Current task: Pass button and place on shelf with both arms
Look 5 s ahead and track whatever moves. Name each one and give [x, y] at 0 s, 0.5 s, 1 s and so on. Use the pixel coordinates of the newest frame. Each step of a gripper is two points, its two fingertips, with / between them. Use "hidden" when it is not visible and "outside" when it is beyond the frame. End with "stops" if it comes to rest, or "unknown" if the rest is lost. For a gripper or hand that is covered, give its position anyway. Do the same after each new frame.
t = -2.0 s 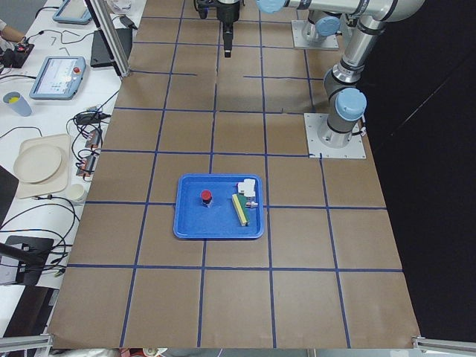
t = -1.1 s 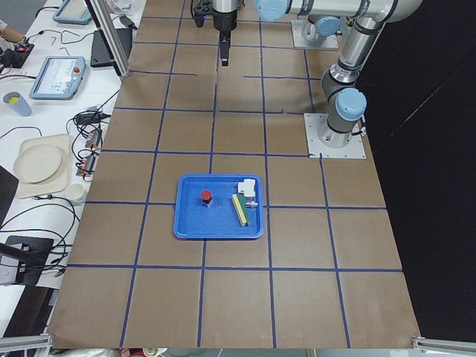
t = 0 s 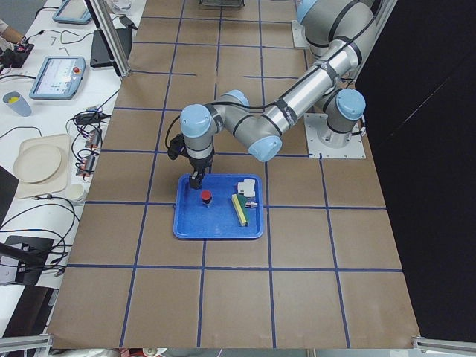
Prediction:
red push button: [206, 198] [206, 198] [206, 198] [208, 190] [212, 173] [215, 156] hidden hidden hidden hidden hidden
black two-finger gripper: [194, 188]/[200, 183] [194, 195]/[202, 190] [194, 202]/[204, 196] [196, 198]/[207, 192] [201, 180]/[212, 175] [205, 162]/[217, 159] [215, 116]/[226, 110] [228, 52]/[236, 49] [236, 11]/[242, 10] [236, 5]/[242, 4] [235, 4]/[242, 3]

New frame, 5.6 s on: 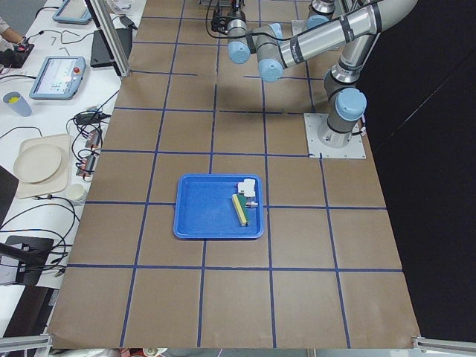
black two-finger gripper: [234, 2]/[241, 2] [235, 3]/[241, 3] [235, 4]/[242, 4] [235, 4]/[242, 4] [235, 4]/[242, 4] [235, 4]/[242, 4] [234, 4]/[242, 4] [233, 4]/[241, 3] [232, 4]/[240, 2] [230, 13]/[236, 11] [227, 29]/[231, 26]

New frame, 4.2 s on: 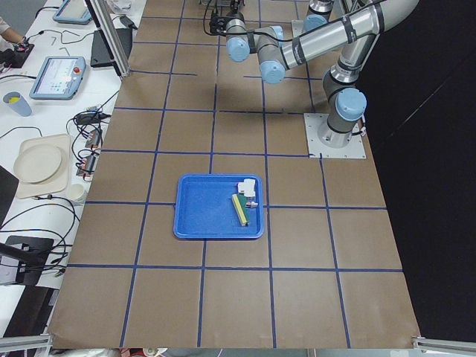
black two-finger gripper: [232, 4]/[239, 2] [229, 20]/[234, 18] [226, 36]/[228, 33] [223, 52]/[223, 48] [226, 55]/[226, 51] [228, 56]/[228, 52] [226, 54]/[226, 51] stops

